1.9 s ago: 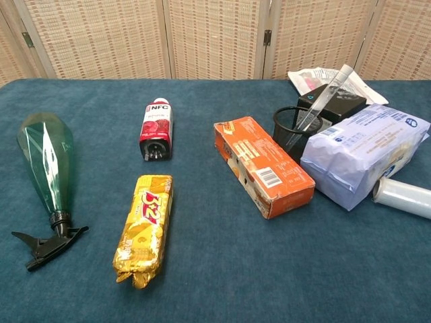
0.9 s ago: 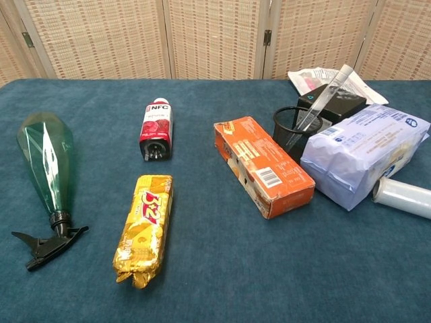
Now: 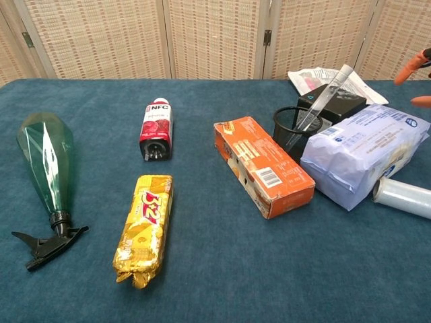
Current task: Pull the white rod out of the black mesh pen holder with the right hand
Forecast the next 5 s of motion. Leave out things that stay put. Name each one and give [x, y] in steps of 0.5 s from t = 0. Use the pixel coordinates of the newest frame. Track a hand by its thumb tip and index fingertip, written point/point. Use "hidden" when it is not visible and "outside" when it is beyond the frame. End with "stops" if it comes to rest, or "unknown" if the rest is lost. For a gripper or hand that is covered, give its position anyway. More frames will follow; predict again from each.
translucent white rod: [319, 106] [319, 106] [314, 105] [299, 101] [294, 120] [291, 124] [290, 124] [290, 124] [289, 124] [291, 123] [295, 121]
orange cardboard box: [263, 167] [263, 167] [260, 168] [255, 169] stops
robot hand with orange fingertips: [412, 102]/[396, 83] [363, 111]/[354, 81] [328, 104]/[322, 70] [299, 83]/[290, 53] [278, 83]/[253, 46] [299, 106]/[271, 70] [311, 126]/[286, 99] [297, 131]/[281, 115] [291, 131]/[279, 119] [289, 129]/[282, 120] [294, 128]/[286, 118]

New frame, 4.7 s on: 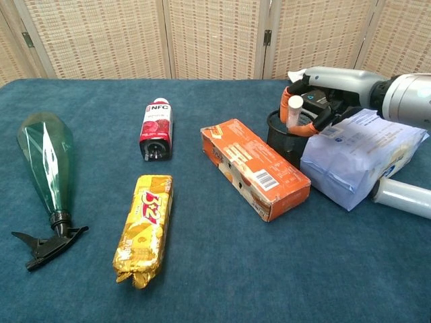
translucent white rod: [292, 122] [297, 120] [293, 121] [293, 119] [306, 84] [336, 41] [374, 29] [361, 36] [389, 42] [362, 44] [381, 43]
robot hand with orange fingertips: [290, 129]/[284, 120] [297, 128]/[288, 117] [297, 130]/[286, 118] [295, 128]/[286, 119] [305, 90]/[299, 82] [357, 24]/[349, 19] [391, 20]/[386, 7] [389, 18]/[380, 12] [394, 42]/[389, 32] [379, 30]/[371, 24] [383, 42]/[378, 32]

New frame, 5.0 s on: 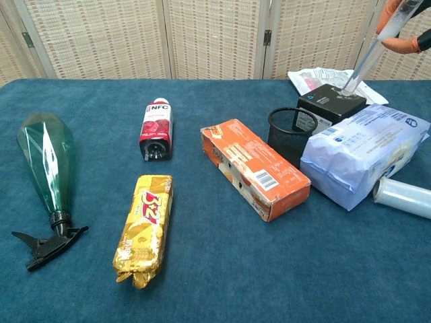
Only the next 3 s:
translucent white rod: [381, 43] [352, 47] [321, 61] [316, 96] [322, 113] stops
robot hand with orange fingertips: [383, 42]/[378, 32] [355, 45]/[350, 38] [320, 61]/[316, 55] [315, 97]/[311, 82] [326, 105]/[317, 59] outside outside

